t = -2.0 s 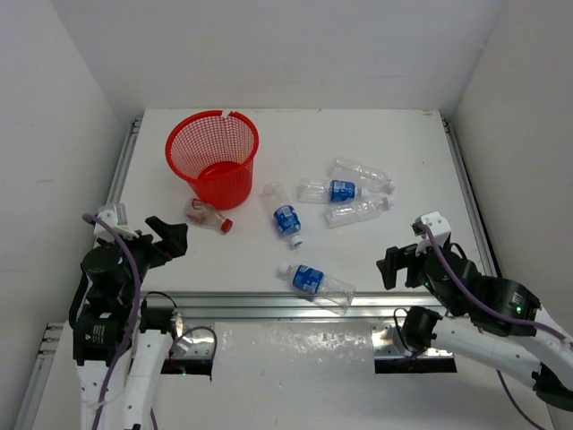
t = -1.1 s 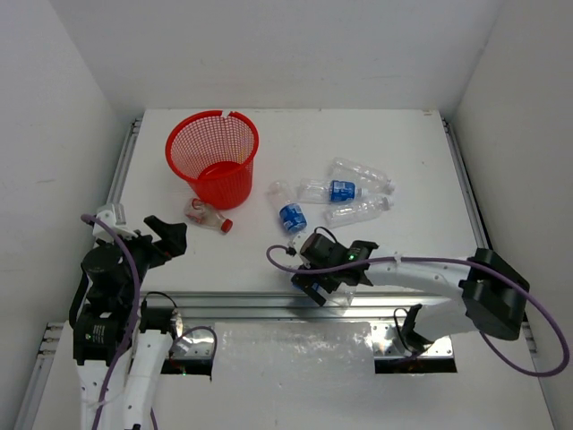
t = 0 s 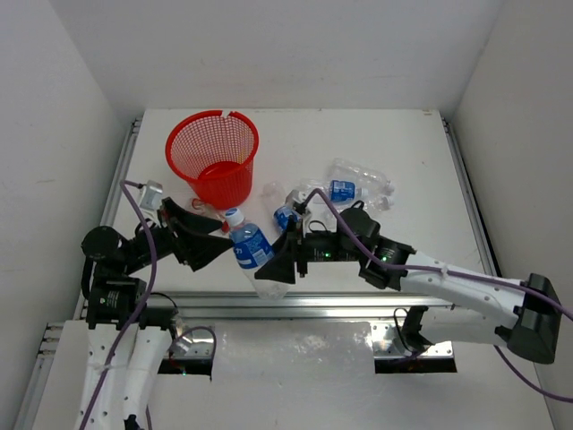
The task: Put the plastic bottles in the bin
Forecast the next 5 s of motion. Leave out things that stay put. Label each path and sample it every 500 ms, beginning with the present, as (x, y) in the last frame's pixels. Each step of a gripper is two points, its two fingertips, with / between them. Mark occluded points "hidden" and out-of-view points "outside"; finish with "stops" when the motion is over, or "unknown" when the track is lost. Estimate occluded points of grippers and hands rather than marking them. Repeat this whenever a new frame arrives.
blue-label plastic bottle: (256, 254) (233, 241) (218, 239) (193, 146) (212, 153) (224, 165) stops
robot's left gripper: (224, 224)/(232, 241) (227, 221)/(230, 243) (229, 217)/(230, 231) (191, 129)/(199, 124) (177, 120)/(199, 98) (150, 176)/(168, 147) (179, 237)/(193, 212) (180, 220)/(190, 196) (181, 219)/(192, 196) (187, 214)/(196, 195) (188, 210)/(193, 198)
robot's right gripper: (255, 271)/(258, 261) (232, 262)/(234, 251) (217, 259)/(219, 248) (276, 266)/(292, 241) (333, 261)/(355, 240) (332, 262)/(357, 244) (331, 268)/(355, 250) (331, 269)/(355, 251) (327, 269)/(351, 251) stops

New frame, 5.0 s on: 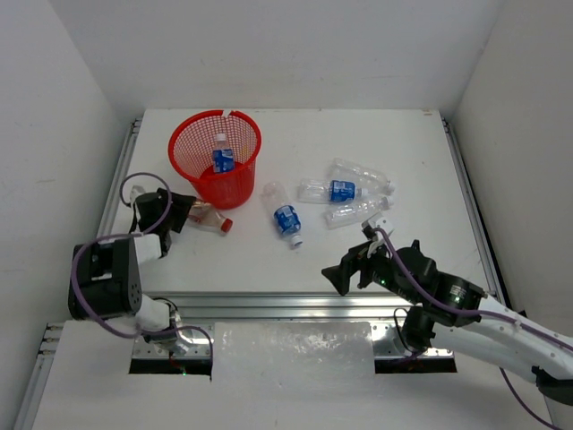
small red-capped bottle: (208, 216) (203, 218) (213, 223) (200, 166) (208, 166) (213, 179) stops
blue-label plastic bottle: (282, 214) (285, 213) (286, 213) (284, 214) (283, 214) (287, 217) (293, 221) (289, 220) (267, 213) (214, 119) (243, 150)
robot's left gripper: (189, 210)/(194, 198) (178, 210)/(187, 201) (192, 202)/(203, 196) (170, 130)/(182, 119) (164, 113)/(189, 93) (159, 189)/(188, 185) (192, 217)/(216, 218) (251, 219)/(259, 227) (277, 195)/(281, 200) (193, 101)/(209, 92) (203, 109)/(235, 96)
robot's right gripper: (323, 269)/(347, 251) (327, 268)/(351, 249) (330, 260)/(355, 243) (332, 257)/(359, 240) (312, 254)/(340, 237) (279, 223)/(305, 211) (298, 239)/(308, 235) (287, 247)/(293, 238) (276, 258)/(288, 234) (336, 248)/(362, 239) (346, 255)/(376, 249)

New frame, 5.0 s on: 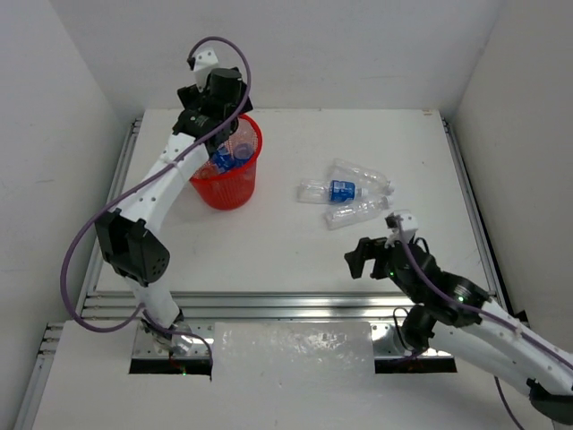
clear unlabeled bottle: (357, 211) (357, 211) hidden hidden (302, 232) (285, 212) (225, 174) (208, 159) (229, 166) stops
blue-label plastic bottle: (332, 192) (332, 192) (332, 192) (332, 192) (332, 192) (332, 192) (332, 192) (332, 192) (332, 192) (334, 199) (330, 222)
robot's left gripper: (203, 109)/(235, 97) (174, 172)/(206, 160) (188, 205)/(219, 198) (220, 206)/(246, 206) (302, 233)/(311, 250) (266, 177)/(280, 176) (158, 126)/(174, 116) (163, 126)/(195, 110) (161, 206)/(193, 193) (175, 211)/(205, 201) (186, 208)/(216, 202)
robot's right gripper: (347, 254)/(377, 249) (342, 219)/(372, 230) (340, 207)/(363, 224) (353, 238)/(364, 244) (306, 276)/(305, 263) (310, 254)/(326, 234) (332, 247)/(357, 238) (327, 250)/(354, 245) (332, 192)/(357, 209) (323, 178)/(338, 201) (331, 238)/(337, 248)

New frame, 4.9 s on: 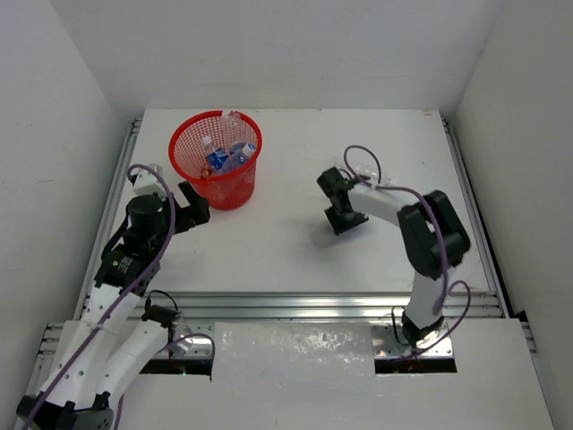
blue-label plastic bottle: (341, 219) (294, 231) (286, 232) (203, 159) (190, 144) (196, 150) stops
clear unlabeled bottle: (361, 176) (361, 176) (361, 176) (361, 176) (361, 177) (361, 177) hidden hidden (328, 194) (289, 250) (262, 197)
robot's left gripper: (177, 209)/(207, 201) (252, 230)/(270, 236) (289, 239)/(293, 246) (209, 139)/(223, 133) (175, 120)/(190, 113) (152, 118)/(187, 100) (177, 214)/(208, 207) (188, 210)/(217, 207) (226, 210)/(246, 218) (290, 229)/(299, 244) (259, 185)/(271, 186)
robot's right gripper: (333, 223)/(337, 230) (286, 243)/(294, 243) (278, 265)/(277, 256) (308, 242)/(328, 230) (339, 250)/(366, 243) (343, 231)/(373, 232) (342, 182)/(368, 170) (351, 183)/(367, 164) (317, 192)/(324, 187) (287, 253)/(284, 246) (301, 256)/(304, 239)

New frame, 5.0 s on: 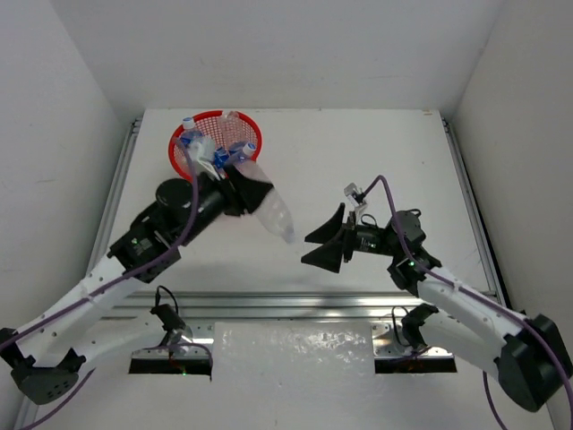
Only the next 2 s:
clear unlabeled bottle: (266, 201) (193, 145) (198, 148) stops
robot's left gripper: (259, 185)/(270, 186) (168, 115)/(183, 106) (179, 141)/(206, 130) (159, 148)/(195, 132) (149, 220)/(182, 208)
robot's right gripper: (301, 256)/(304, 239) (322, 261)/(338, 245) (321, 271)/(336, 254) (339, 251)/(363, 241) (387, 241)/(421, 235)

